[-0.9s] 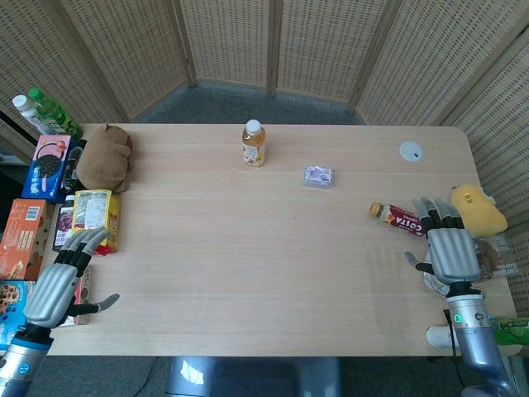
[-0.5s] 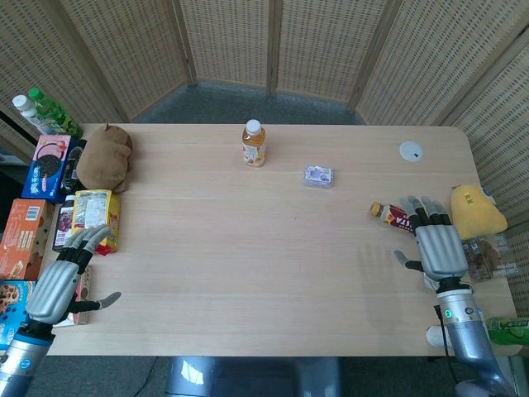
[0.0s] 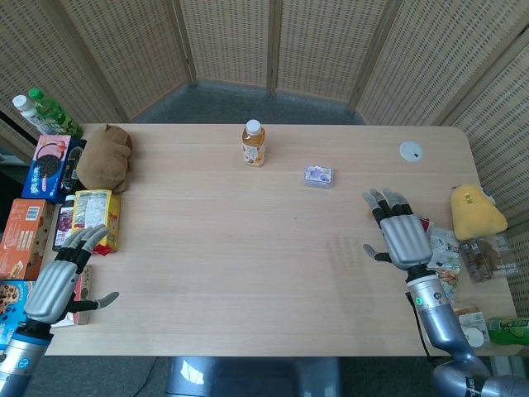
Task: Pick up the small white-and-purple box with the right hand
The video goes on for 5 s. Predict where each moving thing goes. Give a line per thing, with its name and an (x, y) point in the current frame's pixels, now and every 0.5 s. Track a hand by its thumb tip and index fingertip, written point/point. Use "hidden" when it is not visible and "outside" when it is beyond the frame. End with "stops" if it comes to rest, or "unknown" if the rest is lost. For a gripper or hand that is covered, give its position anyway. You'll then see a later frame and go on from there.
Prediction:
small white-and-purple box: (318, 176) (318, 176) (318, 176) (318, 176) (318, 176) (318, 176) (318, 176) (318, 176) (318, 177) (315, 186) (314, 204)
left robot hand: (117, 294)/(108, 228) (117, 294)/(107, 229) (113, 293)/(103, 229) (112, 293)/(102, 230) (109, 294)/(98, 232) (108, 295)/(96, 232) (109, 296)/(97, 233) (107, 297)/(94, 234) (106, 297)/(93, 234) (108, 297)/(97, 233) (112, 299)/(100, 235)
right robot hand: (365, 246)/(365, 194) (339, 240)/(334, 190) (308, 227)/(302, 183) (302, 215)/(296, 173) (303, 207)/(297, 166) (306, 207)/(299, 167) (310, 205)/(302, 165) (311, 207)/(305, 167) (312, 210)/(306, 170) (314, 219)/(304, 180) (314, 242)/(301, 199)

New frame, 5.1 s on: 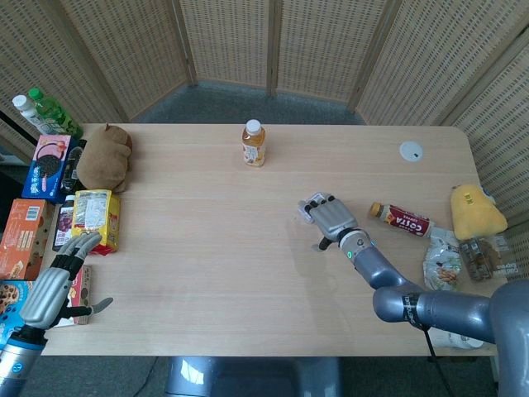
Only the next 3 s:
small white-and-purple box: (313, 208) (312, 209) (312, 209) (313, 210) (316, 208) (314, 197) (311, 187)
right robot hand: (314, 247)/(300, 203) (319, 228)/(299, 185) (319, 227)/(293, 189) (318, 229)/(295, 195) (318, 226)/(300, 199) (316, 216)/(299, 189) (312, 208)/(295, 179)

